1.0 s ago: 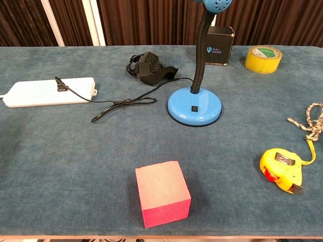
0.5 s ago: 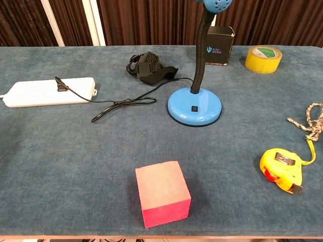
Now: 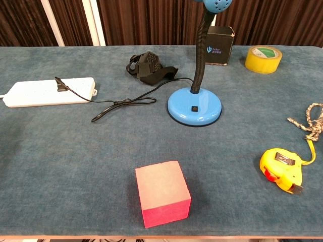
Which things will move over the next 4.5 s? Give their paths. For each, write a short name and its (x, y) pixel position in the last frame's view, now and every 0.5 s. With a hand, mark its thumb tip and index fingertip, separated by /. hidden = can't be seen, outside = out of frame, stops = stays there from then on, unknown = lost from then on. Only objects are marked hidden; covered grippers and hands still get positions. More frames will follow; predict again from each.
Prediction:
right robot hand: outside outside (286, 109)/(259, 80) (229, 116)/(208, 94) (219, 123)/(197, 102) (215, 126)/(194, 109) (215, 129)/(194, 109) (216, 133)/(194, 110) (221, 128)/(201, 105) (259, 112)/(238, 84)

